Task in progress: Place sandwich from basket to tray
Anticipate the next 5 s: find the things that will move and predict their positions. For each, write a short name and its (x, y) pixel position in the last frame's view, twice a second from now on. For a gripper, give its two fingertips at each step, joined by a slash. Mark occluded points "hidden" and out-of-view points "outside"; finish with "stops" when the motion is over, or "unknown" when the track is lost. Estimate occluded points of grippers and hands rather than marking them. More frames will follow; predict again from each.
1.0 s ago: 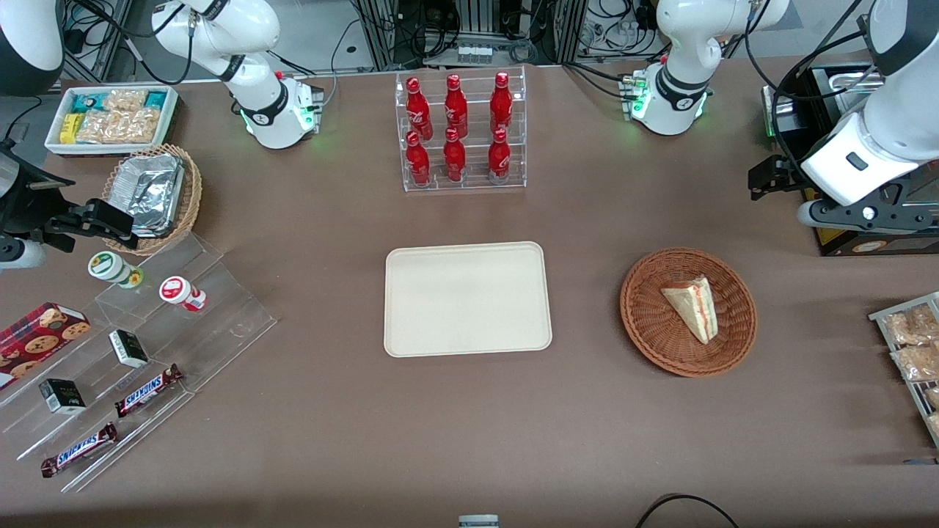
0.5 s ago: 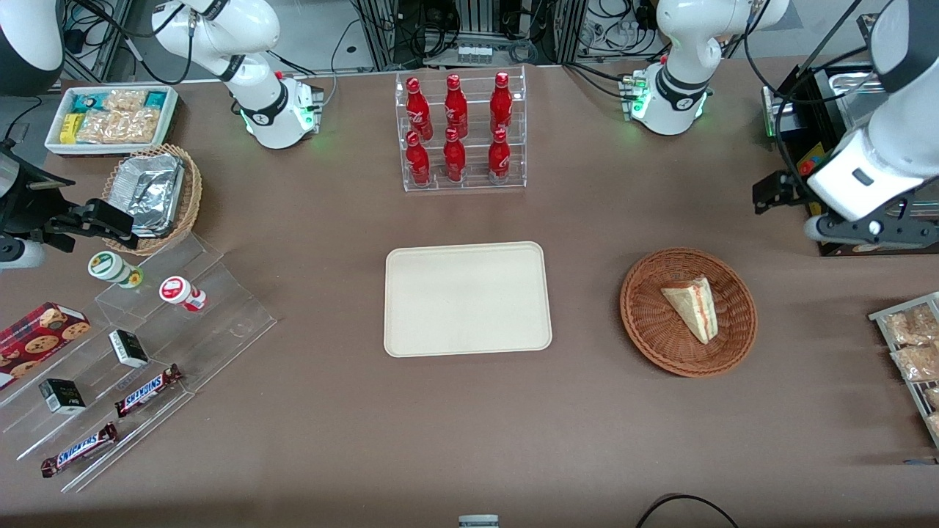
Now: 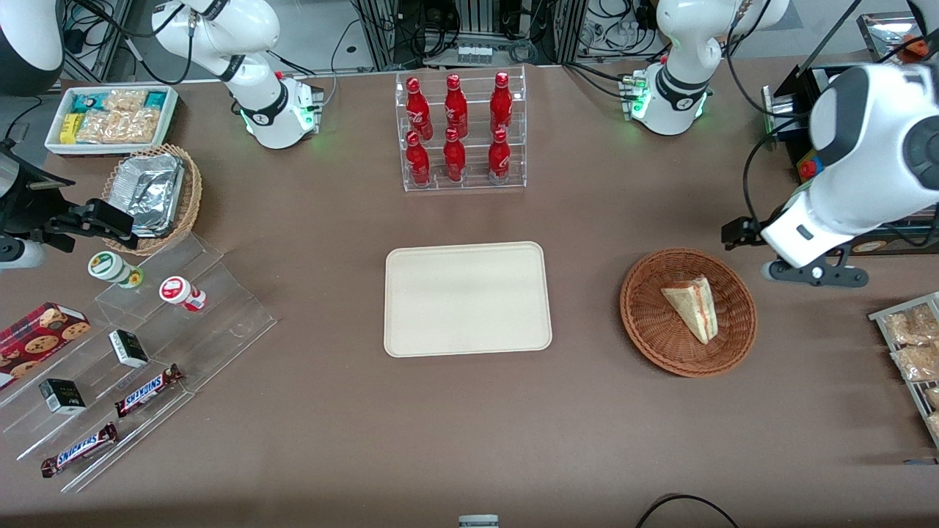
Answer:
triangular sandwich: (693, 307) (693, 307) (693, 307) (693, 307) (693, 307) (687, 306) (666, 303) (640, 301) (542, 307) (485, 302) (475, 301)
gripper: (730, 244)/(783, 249) (711, 268)/(760, 271) (701, 285)/(744, 277) (694, 296)/(730, 279) (685, 303)/(718, 283) (684, 296)/(705, 284) (703, 286)/(713, 281) (641, 283)/(648, 280) (534, 284)/(541, 282) (479, 281)/(485, 279) (470, 280)/(476, 278)

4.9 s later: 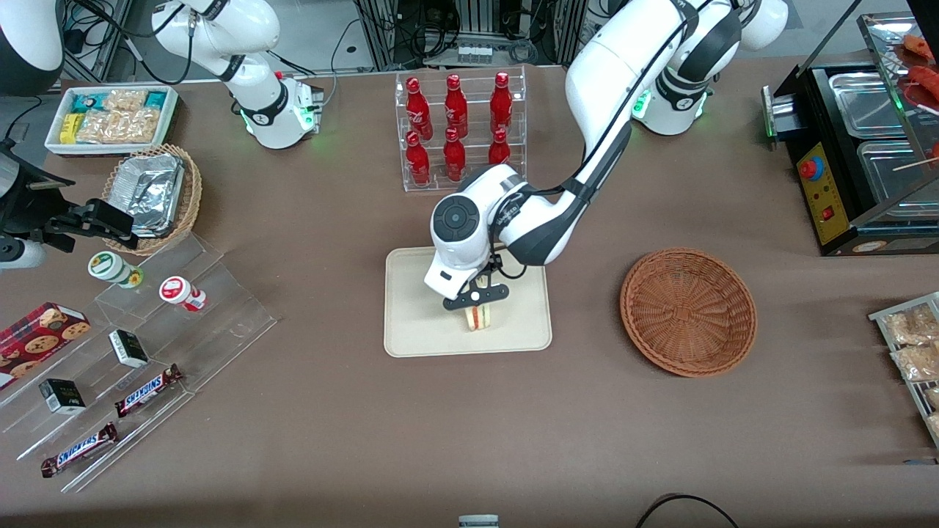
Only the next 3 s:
gripper: (470, 279)/(476, 278) (472, 283)/(477, 281) (454, 289)/(483, 280) (445, 282)/(489, 270) (484, 289)/(530, 278) (556, 300)/(604, 290) (627, 292)/(677, 287)

